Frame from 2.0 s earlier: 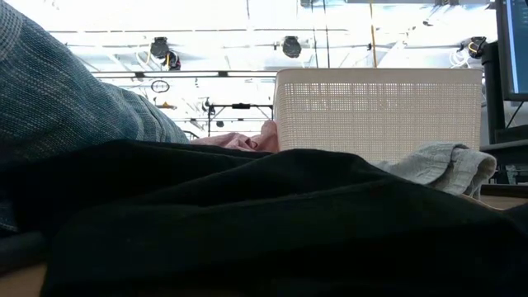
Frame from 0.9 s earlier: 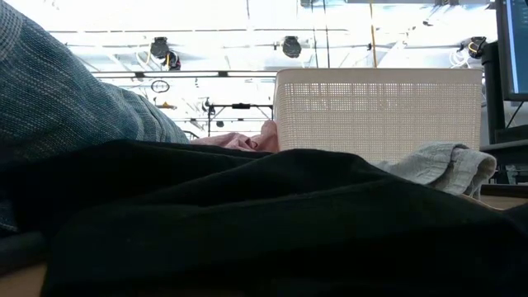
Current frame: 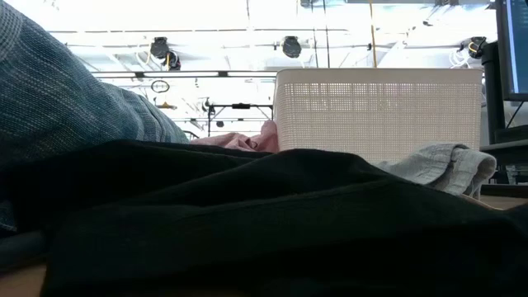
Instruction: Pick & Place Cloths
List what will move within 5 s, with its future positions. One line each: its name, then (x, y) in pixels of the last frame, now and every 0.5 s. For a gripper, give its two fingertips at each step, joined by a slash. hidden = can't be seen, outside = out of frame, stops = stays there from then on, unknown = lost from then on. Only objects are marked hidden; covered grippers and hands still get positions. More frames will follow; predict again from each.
robot's left gripper: outside outside outside outside outside outside outside (148, 38)/(152, 34) (155, 70)/(172, 61) (158, 96)/(180, 89) (139, 121)/(160, 123)

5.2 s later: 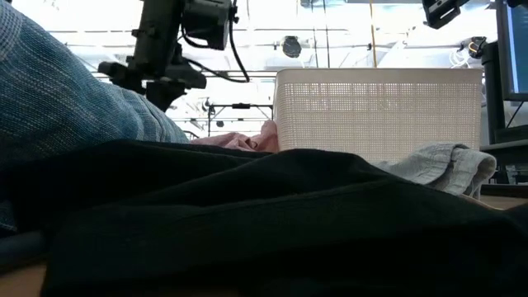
dark navy sock: hidden hidden hidden hidden (142, 51) (170, 42) (143, 7) hidden hidden hidden hidden
robot's left gripper: (126, 127)/(145, 132) (123, 155)/(143, 160) (124, 168)/(134, 170) (135, 157)/(135, 157) (135, 60)/(135, 60) outside outside outside outside outside outside

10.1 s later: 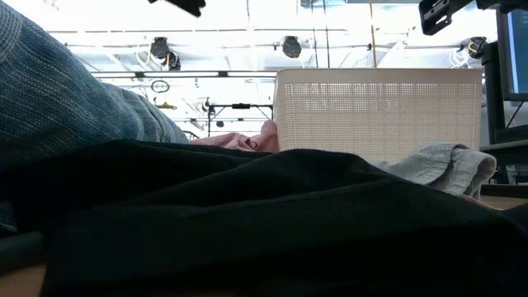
robot's left gripper: (202, 18)/(206, 9) (197, 67)/(202, 60) (184, 103)/(194, 98) (177, 128)/(194, 126) (170, 145)/(198, 149) (170, 180)/(201, 183) (172, 193)/(202, 197) (186, 190)/(189, 190) (200, 115)/(200, 115) outside outside

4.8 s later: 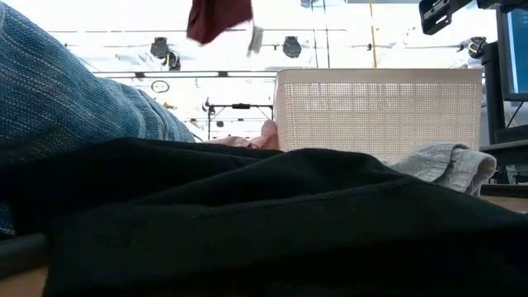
maroon cloth: (218, 12) hidden hidden hidden (159, 1) (134, 14) (153, 64) (168, 111) hidden hidden hidden
robot's left gripper: outside outside outside outside outside outside (166, 32)/(166, 32) (175, 94)/(176, 94) (157, 125)/(157, 125) (160, 143)/(163, 144) (158, 143)/(173, 144)

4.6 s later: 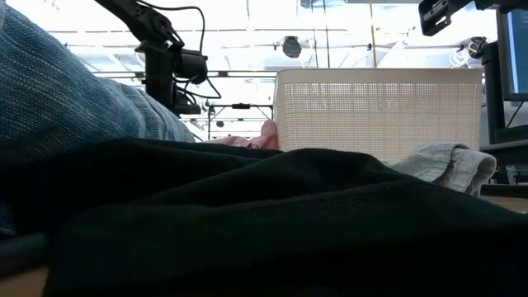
robot's left gripper: (159, 144)/(164, 145) (160, 139)/(177, 136) (182, 67)/(197, 47) (220, 3)/outside outside (258, 26)/outside (267, 53)/(284, 19) (274, 113)/(294, 97) (267, 161)/(287, 161) (259, 202)/(277, 212) (271, 223)/(280, 227)

